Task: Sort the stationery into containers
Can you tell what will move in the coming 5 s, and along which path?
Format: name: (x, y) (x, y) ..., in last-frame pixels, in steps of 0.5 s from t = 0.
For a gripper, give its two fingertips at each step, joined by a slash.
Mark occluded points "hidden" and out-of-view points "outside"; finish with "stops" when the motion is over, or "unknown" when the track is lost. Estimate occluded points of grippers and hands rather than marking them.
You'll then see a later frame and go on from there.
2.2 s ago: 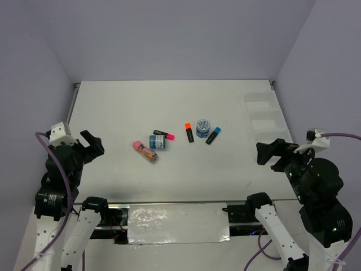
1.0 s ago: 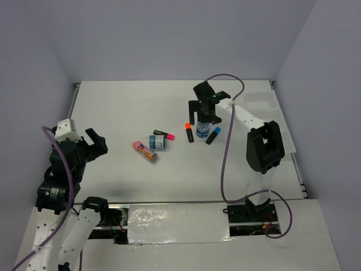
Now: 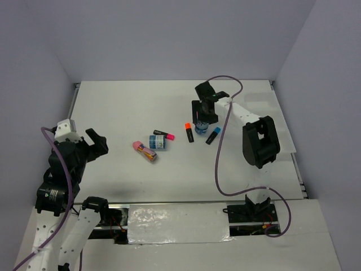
blue jar with patterned lid: (201, 126) (230, 105) (262, 94) (269, 95) (268, 99) (268, 103) stops
robot's left gripper: (84, 144)/(104, 137) (85, 144)/(106, 137) (86, 144)/(106, 137) (88, 144)/(109, 138) (89, 144)/(110, 138) (89, 144)/(110, 138) (90, 144)/(110, 138) (108, 136)/(127, 132) (142, 139)/(161, 137) (146, 134)/(164, 124) (153, 143)/(164, 129)
robot's right gripper: (197, 123)/(210, 123) (252, 82)/(264, 88) (261, 87)/(272, 94) (266, 89)/(277, 96) (265, 92)/(276, 99) (261, 94)/(276, 103) (239, 82)/(254, 90) (209, 103)/(226, 107) (217, 123)/(235, 125) (215, 132)/(231, 133) (217, 134)/(233, 135)

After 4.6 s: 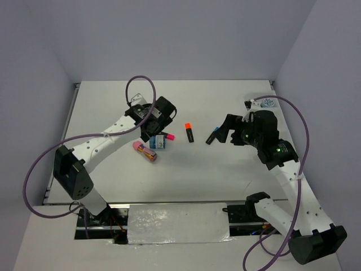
blue jar with white label: (157, 142) (157, 142) (157, 142) (157, 142) (157, 142) (157, 142) (157, 142) hidden hidden (173, 125) (197, 147)
robot's left gripper: (148, 135)/(163, 122) (154, 145)/(165, 130) (154, 146)/(165, 132) (154, 145)/(163, 131) (155, 148)/(164, 134) (155, 149)/(163, 137) (155, 149)/(163, 137) (157, 142)/(165, 129) (162, 130)/(175, 121) (168, 129)/(181, 134) (192, 143)/(199, 158)
robot's right gripper: (214, 133)/(231, 135) (216, 135)/(232, 136) (214, 141)/(229, 141) (211, 143)/(226, 143) (210, 144)/(224, 143) (210, 144)/(224, 143) (210, 144)/(224, 143) (210, 143)/(224, 142) (211, 139)/(226, 139) (213, 123)/(227, 123) (197, 135)/(210, 138)

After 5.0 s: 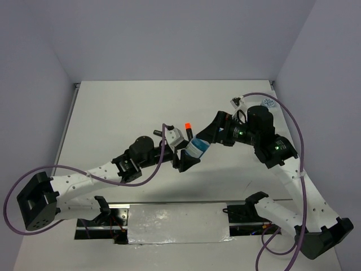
blue jar with white label: (197, 147) (198, 147) (198, 147) (225, 119) (247, 103) (254, 93) (256, 101) (255, 104) hidden (255, 104) (255, 104)
robot's left gripper: (192, 144)/(200, 159) (195, 144)/(201, 159) (194, 142)/(201, 159) (170, 130)/(187, 140) (135, 151)/(154, 156) (128, 157)/(146, 162) (127, 157)/(145, 163) (127, 157)/(145, 163) (119, 154)/(139, 157) (108, 151)/(130, 149) (111, 151)/(132, 150)
robot's right gripper: (197, 135)/(209, 138) (194, 139)/(206, 142) (194, 140)/(202, 142) (220, 111)/(233, 116) (248, 95)/(260, 101) (252, 85)/(264, 91) (253, 94)/(265, 99) (252, 91)/(267, 99) (227, 88)/(244, 94) (208, 126)/(223, 131) (208, 138)/(219, 141)

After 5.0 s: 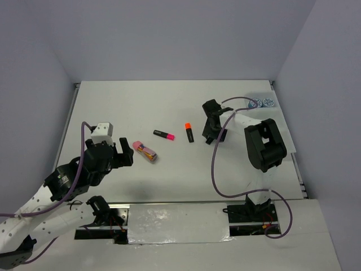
blue-capped black highlighter: (213, 135) (215, 134) (260, 116) (261, 125) hidden (261, 125) stops
orange-capped black highlighter: (190, 133) (190, 133) (190, 133) (190, 133) (190, 133) (190, 133) (190, 133) (210, 128) (257, 117) (263, 122) (260, 123)
robot's right gripper: (208, 138)/(219, 141) (212, 135)/(217, 137) (257, 115)/(261, 119) (259, 113)/(268, 125) (218, 97)/(232, 103) (179, 126)/(194, 125) (184, 134)/(195, 133) (194, 134)/(198, 134) (255, 115)/(258, 119) (261, 117)/(265, 122) (249, 105)/(257, 113)

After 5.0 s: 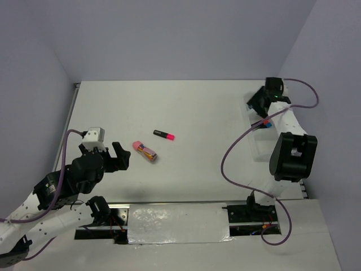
pink-capped black highlighter: (164, 135) (164, 135) (164, 135) (164, 135) (180, 128) (264, 115) (268, 119) (267, 126) stops
robot's left gripper: (109, 152)/(129, 152) (107, 153)/(128, 152) (107, 153)/(128, 152) (107, 153)/(128, 152) (107, 152)/(128, 152) (106, 152)/(127, 151) (107, 152)/(128, 152) (112, 153)/(133, 148) (129, 148)/(146, 138) (140, 152)/(154, 143) (137, 152)/(151, 142)
robot's right gripper: (248, 105)/(257, 113) (152, 123)/(161, 115) (160, 135)/(167, 127) (165, 142)/(170, 136) (180, 133)/(184, 131) (259, 112)/(262, 116) (261, 111)/(267, 120) (237, 101)/(249, 110) (215, 122)/(233, 126) (212, 138)/(229, 139) (210, 141)/(226, 141)

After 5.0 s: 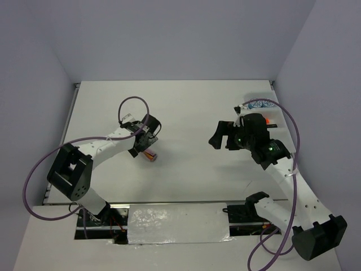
pink-capped tube of pencils: (145, 151) (145, 151) (145, 151) (154, 146) (173, 137) (182, 140) (183, 143) (183, 144) (225, 143) (267, 140) (281, 133)
robot's left gripper: (137, 152)/(150, 141) (135, 151)/(147, 141) (136, 153)/(147, 146) (147, 147)/(155, 141) (178, 135)/(183, 134) (186, 133)/(189, 135) (186, 136)/(188, 138) (183, 132)/(189, 135) (153, 117)/(170, 112) (107, 139)/(128, 137) (106, 147)/(127, 147)
robot's right gripper: (210, 141)/(226, 141) (205, 143)/(222, 143) (196, 151)/(212, 148) (190, 149)/(205, 146) (183, 149)/(193, 145) (178, 152)/(184, 148) (176, 150)/(179, 148) (177, 151)/(180, 148) (194, 142)/(201, 144) (262, 139)/(267, 148) (276, 131)/(281, 141)

